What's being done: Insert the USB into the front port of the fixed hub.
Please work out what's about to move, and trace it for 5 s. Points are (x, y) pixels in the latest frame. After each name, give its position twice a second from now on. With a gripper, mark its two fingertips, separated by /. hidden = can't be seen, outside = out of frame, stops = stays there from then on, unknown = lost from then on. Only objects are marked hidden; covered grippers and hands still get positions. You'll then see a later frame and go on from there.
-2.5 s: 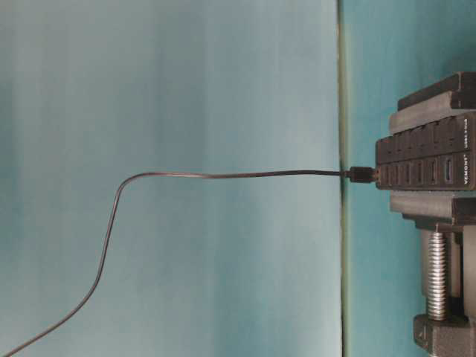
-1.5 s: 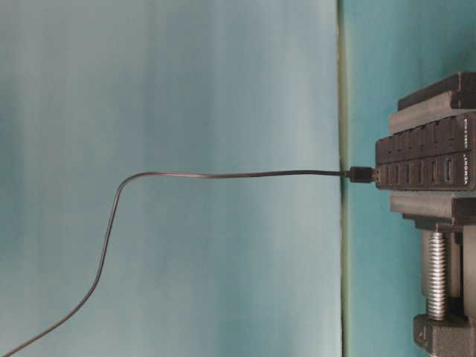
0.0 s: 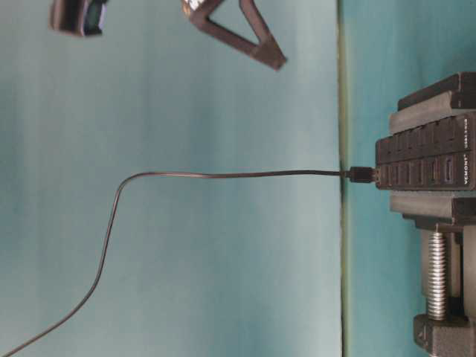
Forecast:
black USB plug: (363, 175) (363, 175) (363, 175) (363, 175) (363, 175) (363, 175) (363, 175) (363, 175) (361, 175) (355, 174) (349, 173)
robot's right gripper: (277, 60)/(277, 60) (298, 108)/(298, 108) (327, 138)/(327, 138) (336, 149)/(335, 149) (344, 160)/(328, 150) (338, 181)/(318, 165) (341, 191)/(324, 176) (342, 190)/(331, 181) (349, 191)/(341, 185) (346, 186)/(344, 185) (328, 185)/(326, 184)

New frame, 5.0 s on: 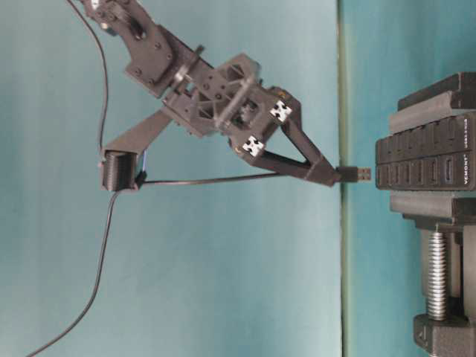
black USB plug: (350, 174) (337, 163) (332, 155) (344, 156) (365, 158) (403, 171) (415, 172) (413, 171) (419, 171) (421, 172) (423, 167)
robot's right gripper: (329, 187)/(327, 186) (319, 176)/(317, 175) (306, 166)/(305, 165) (314, 170)/(314, 168) (334, 174)/(333, 173) (371, 186)/(370, 184) (384, 187)/(382, 186) (381, 187)/(379, 185) (389, 185)/(387, 184) (392, 187)/(391, 185) (401, 172)/(399, 170)

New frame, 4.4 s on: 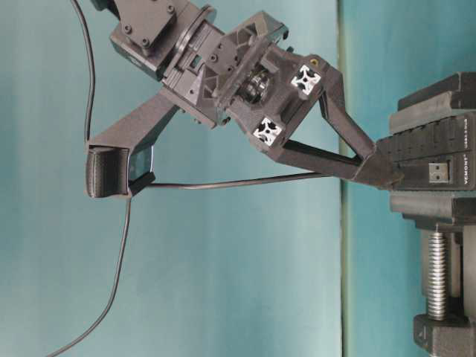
black USB plug: (420, 173) (422, 168) (422, 164) (424, 165) (432, 170) (436, 170) stops
robot's right gripper: (392, 186)/(391, 185) (400, 178)/(398, 176) (402, 165)/(400, 164) (400, 167)/(398, 166) (411, 177)/(409, 175) (424, 176)/(421, 175) (433, 173)/(430, 172) (429, 175)/(424, 172) (451, 191)/(417, 170) (451, 182)/(416, 162) (404, 174)/(378, 157)

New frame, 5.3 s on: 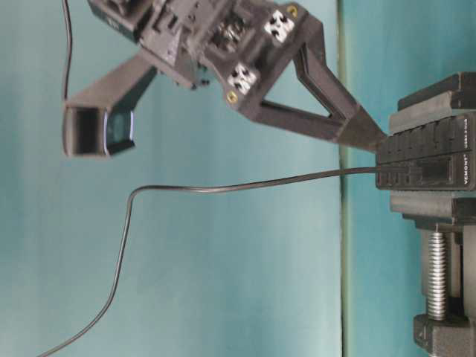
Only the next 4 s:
robot's right gripper: (380, 152)/(359, 141) (341, 124)/(330, 121) (323, 110)/(317, 112) (310, 91)/(308, 98) (310, 88)/(308, 97) (308, 87)/(307, 99) (301, 92)/(302, 103) (313, 93)/(312, 104) (311, 96)/(310, 105)

